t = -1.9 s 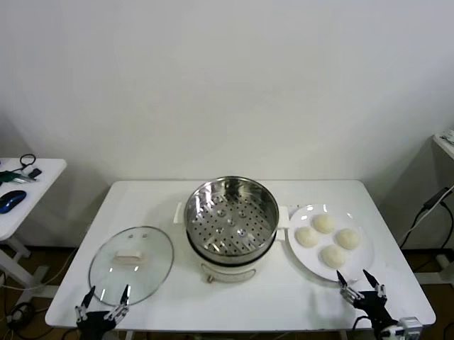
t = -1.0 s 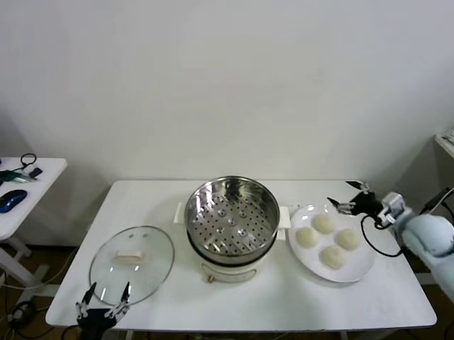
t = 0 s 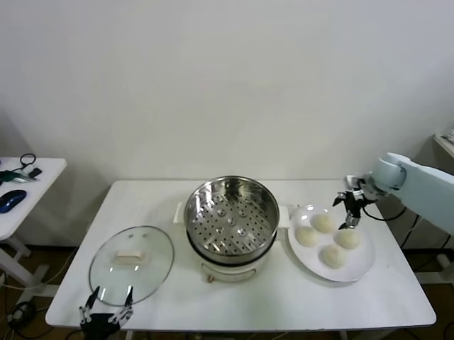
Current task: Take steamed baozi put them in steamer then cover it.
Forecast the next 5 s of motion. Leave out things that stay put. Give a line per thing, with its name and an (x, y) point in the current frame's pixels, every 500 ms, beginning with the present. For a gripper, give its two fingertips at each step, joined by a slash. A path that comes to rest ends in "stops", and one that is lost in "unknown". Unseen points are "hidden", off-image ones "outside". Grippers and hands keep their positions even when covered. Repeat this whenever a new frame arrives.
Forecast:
white baozi: (323, 223) (323, 223) (323, 219) (311, 197) (265, 167) (254, 180) (242, 193) (233, 204) stops
left gripper: (99, 286)/(132, 286) (100, 288)/(133, 288) (100, 288)/(133, 289) (100, 288)/(134, 288) (101, 288)/(134, 288) (102, 288)/(135, 289) (103, 288)/(136, 289) (104, 288)/(137, 290) stops
right gripper: (338, 229)/(333, 206) (330, 231)/(325, 209) (324, 226)/(321, 210) (312, 204)/(307, 189) (273, 170)/(260, 158) (264, 180)/(246, 168) (255, 191)/(232, 178) (255, 202)/(229, 188) (289, 216)/(272, 197) (323, 230)/(315, 207) (313, 243)/(308, 220)

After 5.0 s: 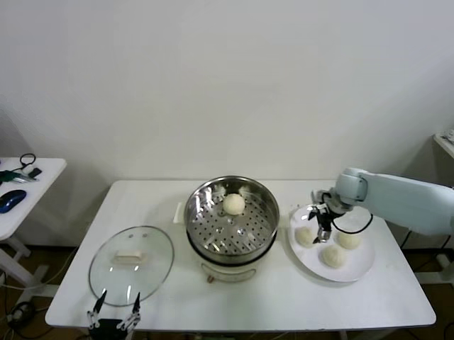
white baozi: (306, 237) (306, 234) (309, 212) (264, 177) (216, 200) (212, 209) (209, 218) stops
left gripper: (106, 290)/(139, 292) (107, 290)/(140, 293) (109, 288)/(142, 291) (113, 285)/(145, 288) (111, 288)/(144, 291) stops
right gripper: (313, 243)/(308, 220) (309, 241)/(306, 225) (311, 219)/(309, 203) (267, 186)/(265, 166) (219, 209)/(215, 189) (216, 215)/(212, 193) (213, 220)/(210, 197) (287, 219)/(281, 194) (333, 248)/(326, 222) (340, 261)/(334, 236) (336, 262)/(331, 241)

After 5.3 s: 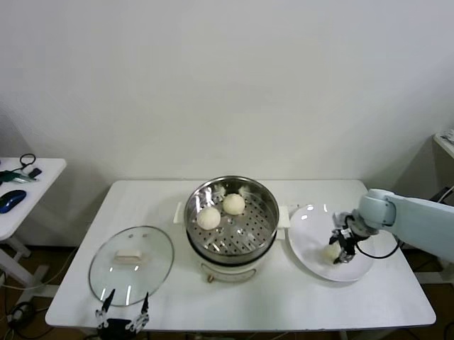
white baozi: (333, 254) (313, 202) (256, 199) (235, 233) (231, 242) stops
white baozi: hidden (348, 239) (348, 239) (348, 239) (348, 239) (348, 239) (348, 239) (348, 239) (347, 234) (347, 229) (326, 209)
right gripper: (333, 263)/(329, 244) (317, 211)/(306, 194) (266, 203)/(246, 190) (246, 234)/(224, 225) (246, 243)/(220, 234) (264, 229)/(235, 219) (332, 208)/(316, 184) (360, 236)/(350, 212) (355, 236)/(348, 214) (350, 235)/(345, 217) (327, 218)/(323, 200)

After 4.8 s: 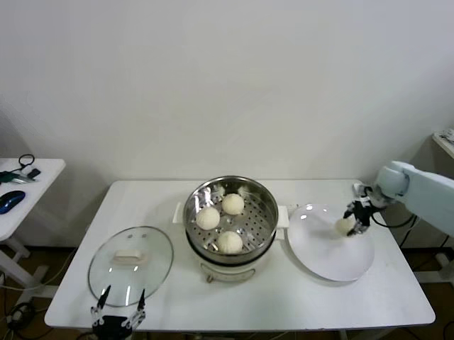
white baozi: (347, 226) (296, 183) (254, 206) (254, 215) (253, 222) stops
left gripper: (110, 285)/(144, 288) (113, 283)/(146, 287) (110, 281)/(144, 284) (109, 281)/(143, 284) (107, 278)/(141, 281) (101, 266)/(136, 269) (94, 255)/(130, 258) (96, 250)/(127, 256) (103, 251)/(125, 260) (110, 251)/(123, 265) (121, 242)/(128, 256)
right gripper: (347, 235)/(343, 218) (297, 192)/(294, 173) (256, 215)/(252, 194) (256, 223)/(251, 201) (258, 223)/(254, 200) (268, 188)/(274, 168) (277, 153)/(294, 136) (295, 164)/(317, 152) (319, 206)/(342, 200) (342, 247)/(368, 248) (348, 259)/(375, 262)

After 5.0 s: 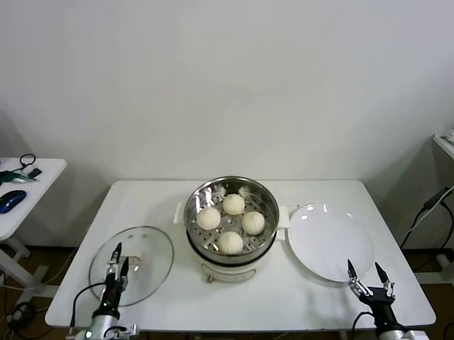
glass lid with white handle: (131, 266) (131, 266) (125, 263) (115, 236) (118, 215) (170, 212) (221, 210) (231, 212) (231, 215) stops
left gripper: (121, 242)/(128, 256) (126, 239)/(128, 256) (123, 243)/(124, 251) (109, 214)/(110, 223) (108, 191)/(110, 199) (161, 188)/(163, 197) (215, 185)/(216, 194) (227, 187)/(228, 196) (228, 190)/(229, 199) (229, 192)/(229, 201) (230, 190)/(233, 202)

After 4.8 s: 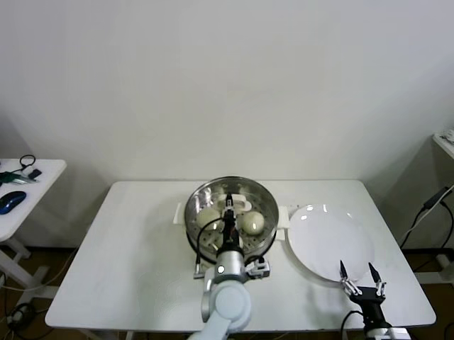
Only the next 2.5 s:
left gripper: (229, 192)/(230, 201) (232, 186)/(237, 203) (184, 183)/(202, 201) (137, 197)/(165, 210) (111, 233)/(142, 236) (113, 251)/(143, 250)
right gripper: (340, 260)/(369, 262) (338, 259)/(367, 262) (335, 254)/(363, 257) (332, 251)/(359, 253) stops

